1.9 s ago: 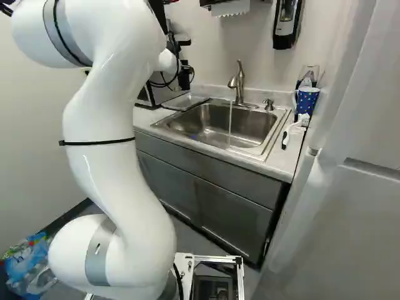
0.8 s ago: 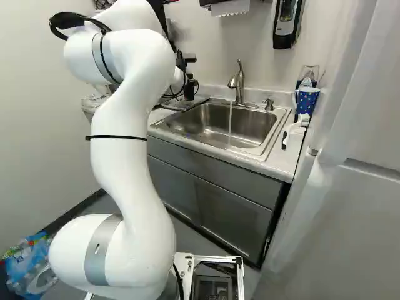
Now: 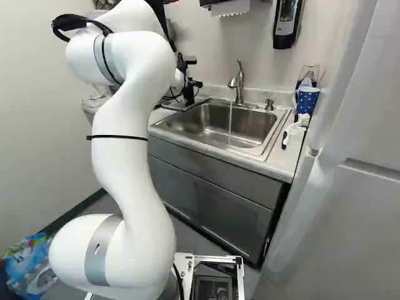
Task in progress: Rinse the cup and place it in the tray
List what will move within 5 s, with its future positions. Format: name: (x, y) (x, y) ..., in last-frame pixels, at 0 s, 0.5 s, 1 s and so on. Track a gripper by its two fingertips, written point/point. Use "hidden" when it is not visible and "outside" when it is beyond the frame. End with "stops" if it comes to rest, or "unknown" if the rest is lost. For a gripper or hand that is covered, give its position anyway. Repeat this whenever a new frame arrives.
black two-finger gripper: (177, 88)/(201, 86) (175, 82)/(201, 81) (173, 77)/(200, 76) (172, 72)/(199, 71) (170, 67)/(198, 66) (171, 66)/(200, 67) (174, 62)/(205, 63) (179, 54)/(211, 56) (186, 45)/(218, 48) (194, 41)/(225, 44) (201, 37)/(232, 41)

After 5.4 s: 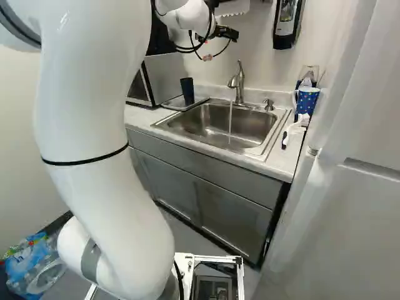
black two-finger gripper: (207, 34)/(237, 38) (208, 36)/(238, 40) (209, 41)/(238, 45) (211, 43)/(240, 46) (213, 45)/(242, 48) (214, 49)/(242, 52) (215, 51)/(242, 54) (215, 51)/(241, 54) stops

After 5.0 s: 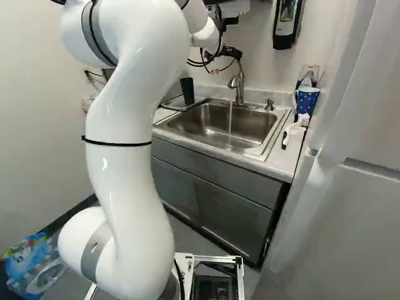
black two-finger gripper: (214, 54)/(241, 57) (213, 55)/(240, 58) (211, 56)/(239, 59) (205, 57)/(233, 60) (197, 59)/(226, 61) (193, 63)/(223, 64) (189, 70)/(220, 71) (188, 77)/(220, 79) (191, 84)/(223, 87) (196, 91)/(228, 94) (198, 95)/(229, 98)

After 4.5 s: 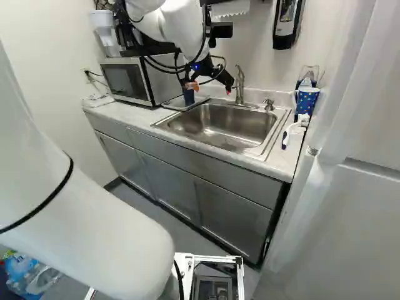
dark blue cup: (188, 91) (188, 91) (188, 91) (189, 91) (193, 91) (198, 89) (195, 88) (187, 87) (187, 85) (190, 85) (192, 84)
metal faucet handle: (239, 70) (239, 70) (239, 70) (240, 70) (244, 69) (249, 68) (243, 67) (232, 66) (230, 66) (233, 66) (234, 66)

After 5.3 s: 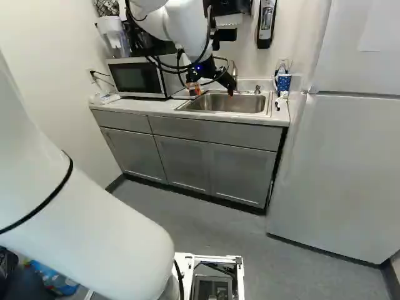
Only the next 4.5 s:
black two-finger gripper: (199, 94)/(230, 97) (198, 96)/(229, 99) (196, 100)/(227, 104) (194, 106)/(226, 109) (189, 112)/(221, 116) (184, 121)/(214, 125) (177, 131)/(208, 134) (171, 137)/(203, 138) (167, 140)/(199, 141) (166, 142)/(198, 142)

